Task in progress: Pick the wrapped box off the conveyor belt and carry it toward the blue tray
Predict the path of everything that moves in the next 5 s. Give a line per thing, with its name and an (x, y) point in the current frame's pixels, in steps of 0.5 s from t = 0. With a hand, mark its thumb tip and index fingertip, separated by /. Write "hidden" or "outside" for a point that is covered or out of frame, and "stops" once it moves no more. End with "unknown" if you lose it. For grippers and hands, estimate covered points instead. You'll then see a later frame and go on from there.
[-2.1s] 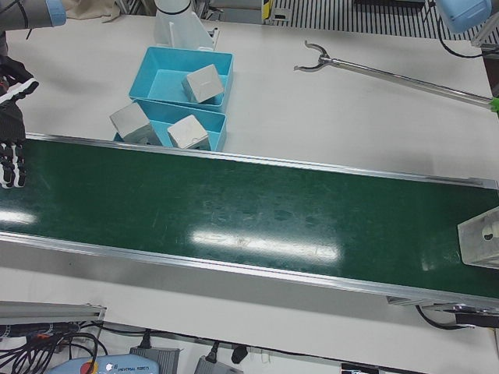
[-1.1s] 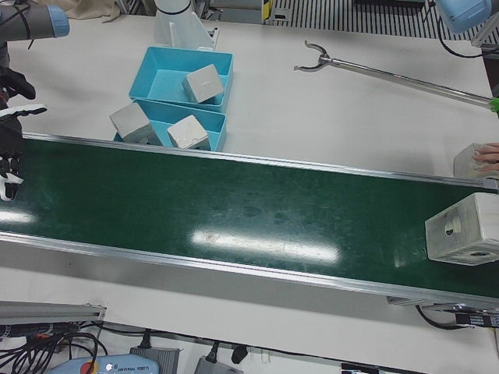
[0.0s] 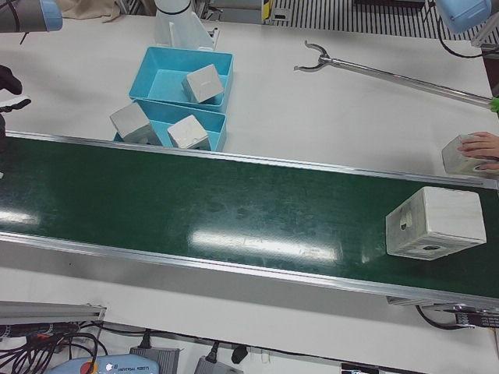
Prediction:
large plastic-wrapped white box: (433, 223) (413, 220) (392, 218) (373, 215) (353, 213) (334, 211) (314, 209) (294, 206) (273, 204) (253, 202) (234, 200)
wrapped white box: (466, 157) (466, 157) (466, 157) (457, 159) (448, 161) (448, 161) (458, 159) (475, 156) (469, 157) (455, 160) (463, 159)
black and white robot hand: (30, 100)/(2, 175) (19, 102)/(1, 176) (9, 105)/(0, 176) outside outside (16, 115)/(0, 185) (17, 114)/(0, 186) (18, 114)/(0, 187) (22, 120)/(2, 195) (27, 129)/(4, 205) (27, 128)/(3, 205)
human hand: (477, 168)/(462, 153) (477, 168)/(462, 153) (477, 168)/(462, 153) (466, 171)/(451, 156) (455, 174)/(439, 158) (455, 173)/(438, 155) (467, 171)/(455, 151) (487, 168)/(485, 146) (484, 169)/(478, 149) (471, 171)/(457, 154) (479, 171)/(469, 151)

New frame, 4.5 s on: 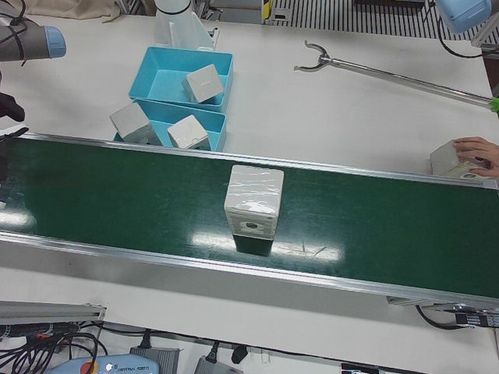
large plastic-wrapped white box: (254, 202) (234, 200) (215, 198) (195, 195) (178, 193) (161, 191) (142, 189) (124, 187) (106, 185) (89, 182) (72, 180)
wrapped white box: (455, 161) (463, 159) (471, 158) (477, 157) (461, 160) (448, 162) hidden hidden hidden hidden hidden
black and white robot hand: (27, 129)/(4, 205) (27, 128)/(3, 205) (27, 128)/(2, 205) (26, 127)/(1, 206) (26, 127)/(1, 205) (26, 126)/(2, 205) (26, 127)/(2, 205) (26, 127)/(2, 206) (30, 126)/(7, 207) (37, 123)/(16, 211) (41, 124)/(20, 212)
human hand: (470, 171)/(456, 154) (479, 171)/(468, 152) (487, 170)/(481, 149) (494, 169)/(490, 147) (476, 171)/(466, 153) (462, 173)/(447, 158) outside outside outside outside outside

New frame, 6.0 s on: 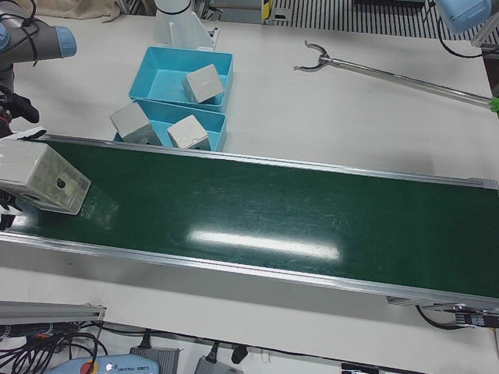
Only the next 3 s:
large plastic-wrapped white box: (38, 177) (35, 157) (31, 138) (55, 115) (105, 89) (129, 82) (144, 80)
black and white robot hand: (45, 131)/(22, 210) (37, 119)/(26, 190) (29, 107)/(31, 169) (52, 88)/(58, 145) (105, 63)/(108, 118) (116, 65)/(124, 106) (119, 72)/(131, 98)

